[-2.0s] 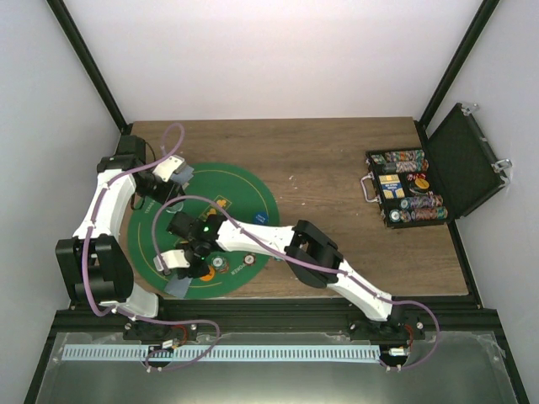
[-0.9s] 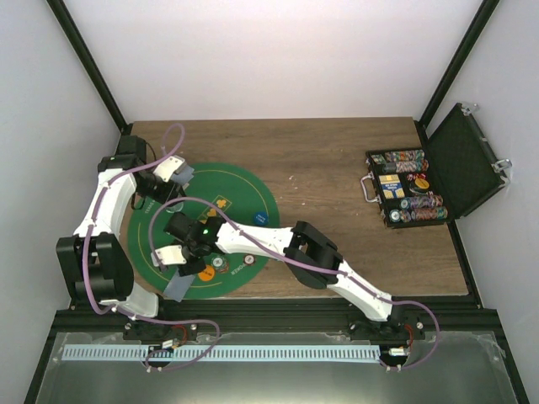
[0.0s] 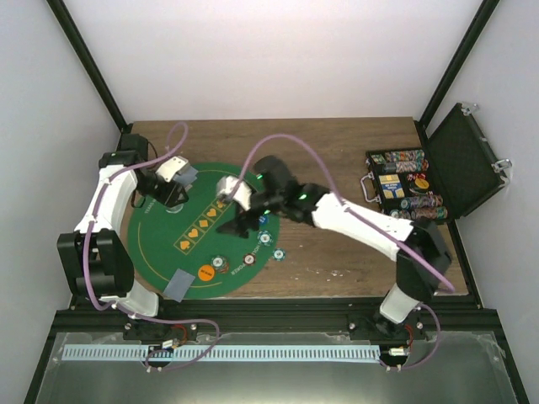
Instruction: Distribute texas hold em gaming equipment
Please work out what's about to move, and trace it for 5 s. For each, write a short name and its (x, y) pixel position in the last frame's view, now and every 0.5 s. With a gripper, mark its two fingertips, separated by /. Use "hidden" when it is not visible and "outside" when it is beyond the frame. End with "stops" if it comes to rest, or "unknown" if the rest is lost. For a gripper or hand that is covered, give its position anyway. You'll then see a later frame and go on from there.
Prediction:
deck of blue-backed cards: (185, 177) (204, 186) (213, 190) (213, 190) (213, 190) (213, 190) (213, 190) (213, 192) (213, 193) (209, 190) (203, 188)
blue-backed playing card: (186, 174) (205, 183) (215, 188) (215, 188) (215, 188) (215, 188) (216, 187) (216, 186) (217, 185) (220, 181) (252, 185)
left gripper: (184, 178)/(189, 187) (203, 186)/(205, 197) (211, 190)/(212, 201) (211, 190)/(212, 201) (211, 190)/(212, 201) (211, 190)/(212, 201) (211, 190)/(212, 201) (211, 192)/(212, 202) (211, 193)/(212, 204) (207, 190)/(209, 201) (202, 188)/(204, 198)
right gripper: (216, 230)/(233, 236) (225, 198)/(234, 203) (223, 180)/(229, 185) (219, 178)/(225, 183) (217, 178)/(222, 183) (219, 179)/(221, 182) (220, 179)/(221, 181) (220, 177)/(221, 180) (220, 175)/(221, 178) (226, 172)/(227, 174) (260, 178)/(261, 181)

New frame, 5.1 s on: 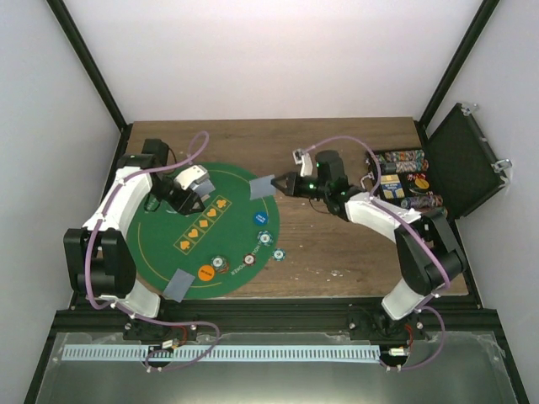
deck of blue-backed cards: (201, 187) (201, 188) (201, 188) (204, 188) (218, 189) (220, 190) (220, 190) (217, 190) (208, 189) (162, 174) (157, 171)
blue-backed playing card: (263, 187) (271, 207) (273, 211) (275, 213) (275, 213) (275, 213) (275, 213) (275, 213) (275, 213) (275, 213) hidden
blue-backed playing card: (202, 185) (202, 186) (202, 186) (205, 186) (219, 187) (221, 188) (221, 189) (227, 183) (244, 167) (199, 202) (172, 260)
blue-backed playing card: hidden hidden hidden hidden hidden hidden hidden hidden (208, 189) (162, 173) (157, 170)
left gripper: (200, 187)/(203, 198) (200, 188)/(203, 199) (200, 188)/(203, 199) (203, 188)/(205, 199) (216, 189)/(218, 200) (218, 190)/(220, 202) (218, 190)/(220, 202) (215, 190)/(217, 202) (208, 189)/(211, 200) (164, 173)/(168, 181) (159, 170)/(164, 179)
right gripper: (271, 181)/(272, 183) (278, 201)/(279, 204) (280, 205)/(281, 207) (277, 201)/(280, 206) (257, 170)/(262, 179) (232, 181)/(237, 186) (226, 181)/(231, 186) (232, 176)/(236, 180) (255, 161)/(256, 163) (207, 192)/(209, 194) (175, 247)/(178, 250)

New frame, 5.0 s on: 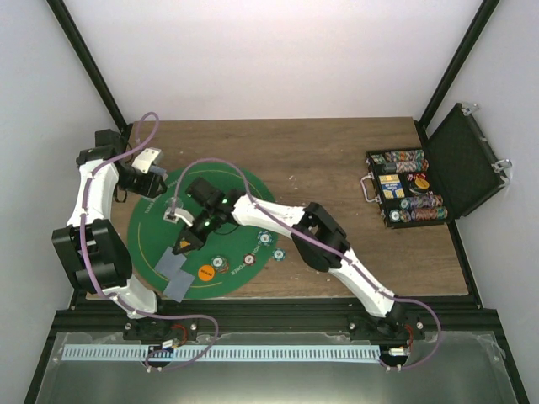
deck of blue-backed cards: (157, 171) (157, 171) (157, 171) (157, 171) (194, 184) (216, 195) (221, 197) stops
blue-backed playing card: (170, 263) (171, 278) (174, 284) stops
blue-backed playing card: (157, 170) (157, 170) (157, 170) (157, 170) (195, 183) (217, 192) (222, 194) stops
left gripper: (158, 170)/(163, 178) (158, 170)/(163, 178) (158, 170)/(163, 178) (159, 170)/(164, 178) (194, 183)/(199, 194) (216, 193)/(219, 205) (221, 195)/(223, 207) stops
right gripper: (174, 251)/(176, 253) (174, 266)/(176, 267) (176, 271)/(178, 273) (170, 264)/(179, 265) (235, 184)/(242, 190) (229, 186)/(235, 191) (226, 188)/(230, 192) (223, 190)/(227, 193) stops

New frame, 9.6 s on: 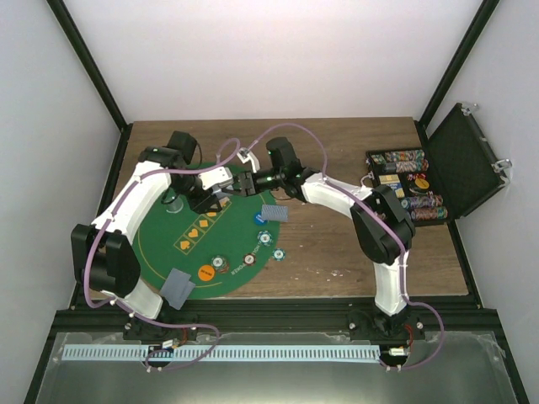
deck of blue-backed cards: (218, 194) (218, 194) (218, 194) (216, 193) (208, 191) (204, 192) (204, 192) (204, 192) (204, 192) (205, 193) (213, 196)
blue-backed playing card: (221, 192) (223, 190) (225, 189) (228, 184) (241, 178) (265, 201) (273, 203) (274, 207) stops
left gripper: (217, 192)/(221, 203) (217, 192)/(221, 203) (217, 192)/(221, 203) (215, 191)/(218, 202) (207, 190)/(210, 201) (203, 191)/(206, 202) (203, 191)/(206, 202) (203, 191)/(206, 202) (203, 191)/(207, 202) (204, 192)/(207, 203) (212, 195)/(215, 206)
right gripper: (221, 189)/(223, 191) (225, 186)/(227, 189) (228, 183)/(229, 186) (233, 178)/(235, 180) (249, 174)/(250, 177) (269, 197)/(270, 200) (277, 199)/(278, 202) (278, 203)/(279, 205) (275, 199)/(278, 204) (272, 195)/(277, 203) (248, 189)/(254, 196)

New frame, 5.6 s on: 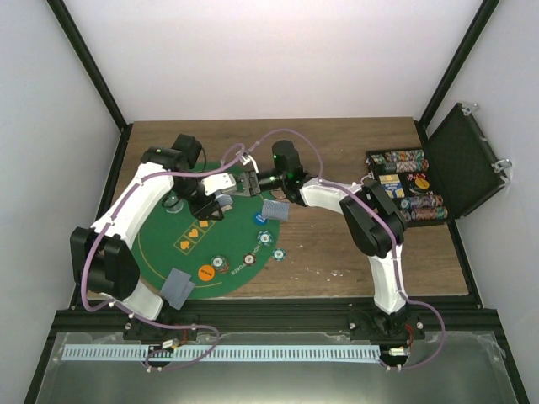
right gripper: (224, 189)/(229, 194) (220, 191)/(225, 197) (217, 194)/(222, 199) (217, 195)/(221, 201) (222, 193)/(226, 198) (224, 189)/(229, 194) (217, 191)/(222, 196) (216, 192)/(221, 197) (220, 191)/(224, 196) (220, 189)/(226, 194) (214, 193)/(219, 199)

